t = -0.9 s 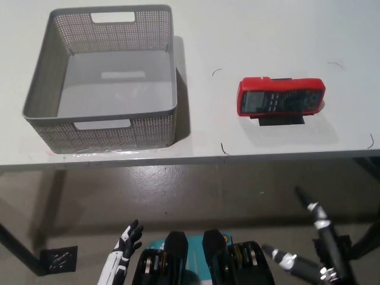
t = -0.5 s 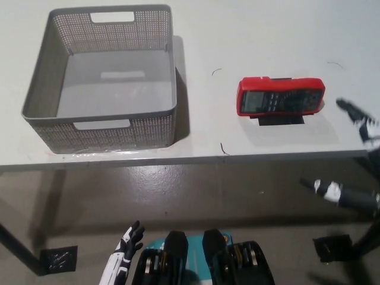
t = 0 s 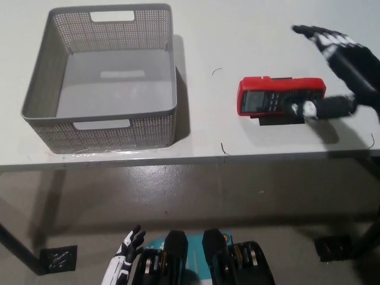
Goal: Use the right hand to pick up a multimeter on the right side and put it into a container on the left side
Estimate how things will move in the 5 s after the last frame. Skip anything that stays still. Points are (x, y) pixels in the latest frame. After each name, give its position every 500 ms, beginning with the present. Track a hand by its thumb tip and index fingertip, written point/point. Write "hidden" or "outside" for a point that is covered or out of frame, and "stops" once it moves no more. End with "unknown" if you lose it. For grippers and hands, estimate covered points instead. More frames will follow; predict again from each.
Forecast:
red multimeter: (282, 96) (282, 96) (282, 96) (282, 96) (282, 96) (282, 96) (289, 89) (310, 72) (317, 79) (257, 63) (240, 30)
left robot hand: (142, 249)/(139, 226) (145, 254)/(142, 230) (145, 259)/(142, 235) (144, 261)/(141, 238) (144, 262)/(141, 239) (147, 261)/(143, 238) (148, 259)/(144, 236) (147, 259)/(144, 236) (147, 259)/(144, 237) (148, 261)/(144, 238) (150, 266)/(146, 243)
right robot hand: (284, 108)/(293, 28) (273, 92)/(267, 43) (279, 93)/(281, 47) (280, 96)/(285, 55) (270, 105)/(274, 69) (265, 111)/(269, 75) (275, 97)/(286, 66) (298, 76)/(325, 56) (311, 66)/(332, 69) (262, 53)/(275, 62) (250, 17)/(257, 31)

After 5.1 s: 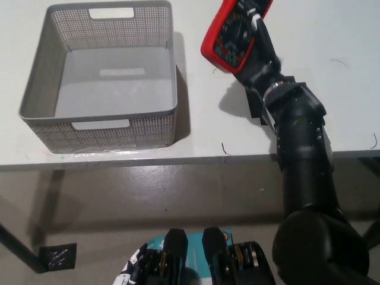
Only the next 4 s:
red multimeter: (239, 23) (180, 1) (130, 37) (125, 65) (100, 103) (97, 107) stops
left robot hand: (150, 267)/(146, 244) (152, 271)/(148, 249) (153, 273)/(148, 250) (157, 276)/(154, 254) (161, 279)/(160, 257) (161, 278)/(160, 256) (161, 270)/(160, 247) (162, 249)/(162, 226) (162, 229)/(162, 206)
right robot hand: (249, 8)/(255, 24) (182, 0)/(194, 0) (121, 29)/(141, 28) (112, 43)/(131, 30) (104, 22)/(133, 5) (131, 2)/(155, 0) (197, 32)/(221, 18) (250, 153)/(276, 106) (260, 226)/(281, 169)

